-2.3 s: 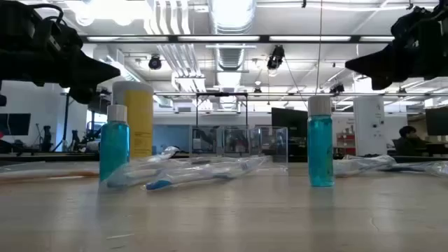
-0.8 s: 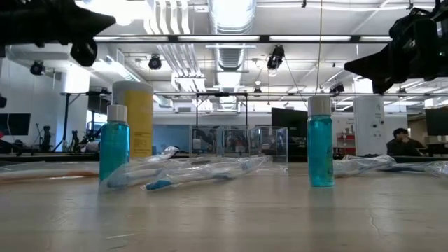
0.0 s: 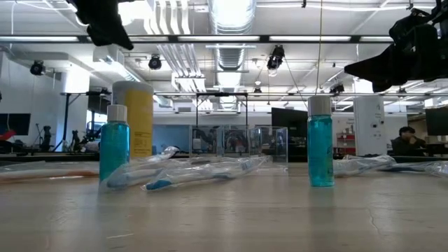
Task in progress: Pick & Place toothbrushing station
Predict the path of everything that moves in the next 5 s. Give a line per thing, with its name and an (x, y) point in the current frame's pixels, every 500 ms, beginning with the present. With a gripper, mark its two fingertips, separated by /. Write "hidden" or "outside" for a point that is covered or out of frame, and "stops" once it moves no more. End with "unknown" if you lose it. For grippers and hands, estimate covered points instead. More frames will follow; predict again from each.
small blue mouthwash bottle: (115, 148) (115, 148) (115, 148) (115, 148) (115, 148) (115, 148) (115, 148) (115, 148) (115, 148) (127, 105) (120, 62)
robot's left gripper: (133, 50)/(133, 50) (129, 61)/(125, 54) (139, 80)/(140, 66) (121, 90)/(129, 82) (116, 104)/(124, 98) (115, 109)/(124, 102) (111, 120)/(118, 115) (115, 122)/(121, 117) (117, 121)/(119, 119) (129, 92)/(129, 88) (117, 46)/(112, 38)

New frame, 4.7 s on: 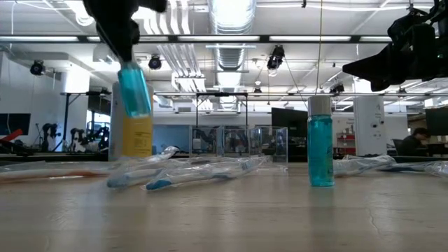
small blue mouthwash bottle: (132, 83) (112, 48) (82, 71) (113, 47) (147, 52) (182, 78) (217, 103) (234, 117) (235, 128) (231, 140) (230, 142)
robot's left gripper: (130, 64)/(128, 58) (104, 39)/(98, 30) (73, 72)/(68, 63) (98, 48)/(96, 39) (174, 31)/(176, 26) (224, 70)/(226, 67) (228, 94)/(230, 93) (234, 102)/(234, 102) (232, 115)/(231, 115) (230, 128)/(229, 128) (226, 136)/(224, 137)

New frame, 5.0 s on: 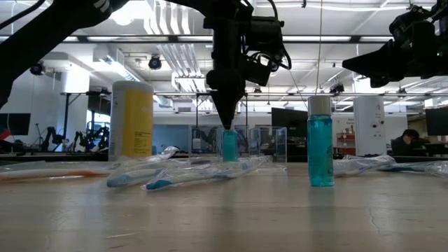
robot's left gripper: (226, 136)/(224, 137) (227, 137)/(226, 138) (227, 135)/(225, 137) (220, 88)/(220, 83) outside outside (136, 18)/(135, 17) (122, 47)/(121, 46) (115, 48)/(115, 48) (103, 11)/(103, 11) outside

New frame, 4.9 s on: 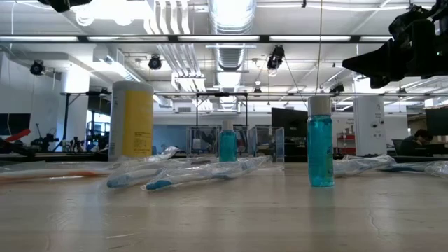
small blue mouthwash bottle: hidden hidden hidden hidden hidden hidden hidden hidden (90, 22) (67, 66) (82, 56)
robot's left gripper: (62, 2)/outside outside outside outside outside outside outside outside (84, 3)/outside (55, 64)/(44, 53) (69, 49)/(60, 39)
robot's right gripper: (342, 64)/(342, 64) (342, 69)/(342, 69) (342, 71)/(342, 71) (342, 71)/(342, 71) (342, 71)/(342, 71) (342, 71)/(342, 71) (342, 71)/(342, 71) (342, 71)/(342, 71) (347, 69)/(347, 70) (348, 74)/(348, 74) (347, 53)/(347, 53)

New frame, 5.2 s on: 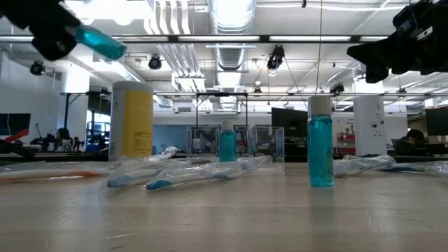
small blue mouthwash bottle: (95, 40) (155, 40) (218, 53) (233, 85) (231, 109) (228, 126) (226, 139) (227, 142) (233, 142) (238, 141) (238, 141)
robot's left gripper: (88, 39)/(84, 29) (147, 22)/(146, 16) (223, 34)/(222, 30) (232, 79)/(231, 78) (232, 95)/(231, 94) (228, 112)/(227, 112) (226, 128)/(225, 128) (225, 132)/(224, 133) (225, 128)/(223, 128) (219, 100)/(218, 97) (183, 28)/(182, 24)

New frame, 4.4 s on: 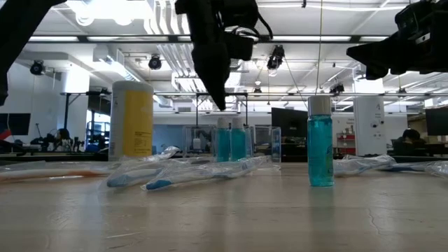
small blue mouthwash bottle: (321, 141) (321, 141) (321, 141) (321, 141) (321, 141) (321, 141) (321, 141) (321, 141) (321, 141) (321, 134) (323, 96)
robot's left gripper: (222, 110)/(221, 108) (195, 33)/(194, 27) (151, 39)/(151, 39) (135, 71)/(135, 71) (134, 81)/(134, 81) (132, 88)/(132, 88) (132, 88)/(132, 88) (131, 94)/(131, 93) (131, 95)/(131, 94) stops
robot's right gripper: (346, 52)/(346, 52) (346, 53)/(346, 53) (346, 52)/(346, 52) (344, 42)/(344, 42) (326, 24)/(325, 25) (316, 14)/(300, 26) (329, 59)/(300, 71) (335, 93)/(304, 104) (331, 101)/(299, 110) (325, 112)/(312, 115) (317, 53)/(305, 58)

